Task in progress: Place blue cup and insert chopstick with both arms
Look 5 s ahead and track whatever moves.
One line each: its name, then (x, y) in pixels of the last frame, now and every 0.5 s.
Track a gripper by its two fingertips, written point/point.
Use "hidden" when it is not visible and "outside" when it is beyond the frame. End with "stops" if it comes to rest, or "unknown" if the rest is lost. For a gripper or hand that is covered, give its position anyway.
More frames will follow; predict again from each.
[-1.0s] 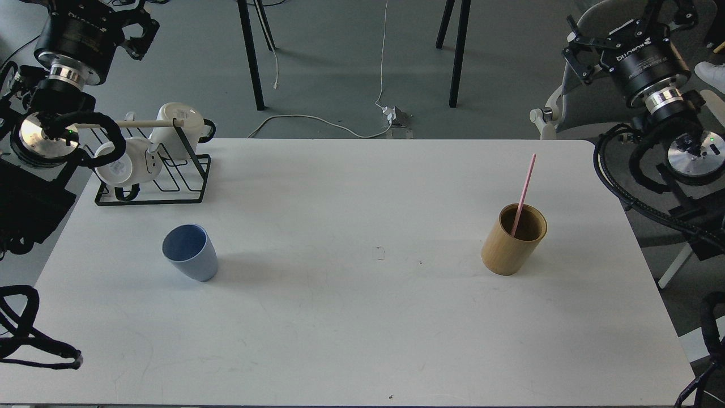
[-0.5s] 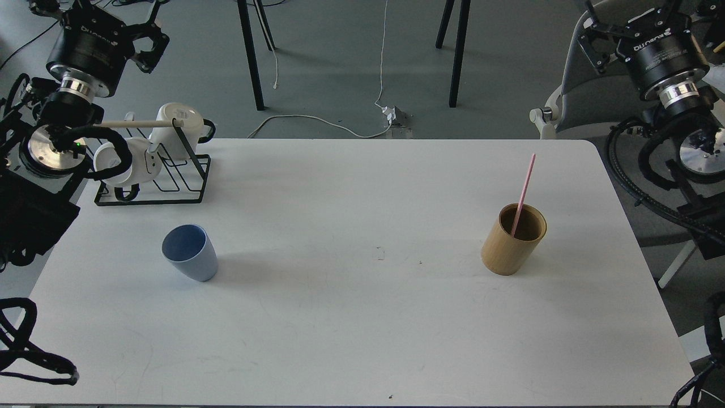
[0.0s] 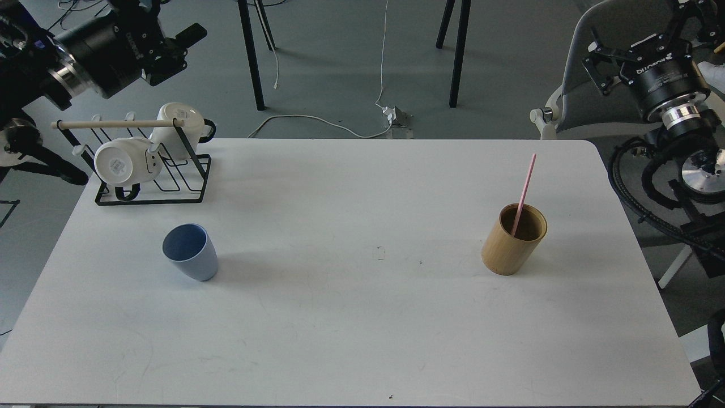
blue plastic cup: (190, 253) (190, 253) (190, 253) (191, 253) (207, 248) (310, 178) (427, 264) (410, 270) stops
robot's left gripper: outside/(203, 34) (209, 106)/(177, 112) (188, 214)/(156, 200) (171, 234)/(160, 230) (187, 232)/(187, 232) (322, 152)/(322, 152) (421, 239)/(420, 239) (402, 247)/(400, 244) (402, 249)/(395, 237) (448, 125)/(410, 122) outside
robot's right gripper: outside/(589, 26) (678, 39)/(613, 68) (682, 42)/(617, 71) (682, 41)/(617, 70) (695, 38)/(628, 66) outside/(688, 55) outside/(713, 72) outside/(711, 78) outside/(709, 77) outside outside/(682, 68)

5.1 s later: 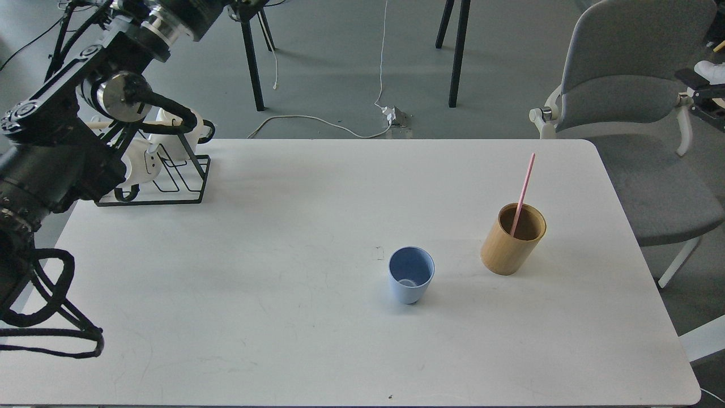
pink chopstick: (520, 209) (520, 209) (520, 209) (520, 209) (525, 191) (527, 138) (410, 195) (417, 217) (426, 236) (406, 250) (406, 250)
robot's left gripper: outside outside outside/(142, 9) outside/(149, 18) outside/(146, 17) outside/(134, 10) outside/(131, 6) outside/(127, 5) stops
robot's right gripper: (712, 8)/(675, 69) (578, 103)/(604, 129) (521, 194)/(545, 194) (515, 194)/(519, 194) (520, 191)/(520, 191) (532, 88)/(532, 88) (404, 180)/(405, 180) (419, 182)/(419, 182) (419, 223)/(422, 222) (408, 228)/(432, 220) (495, 33)/(507, 74)

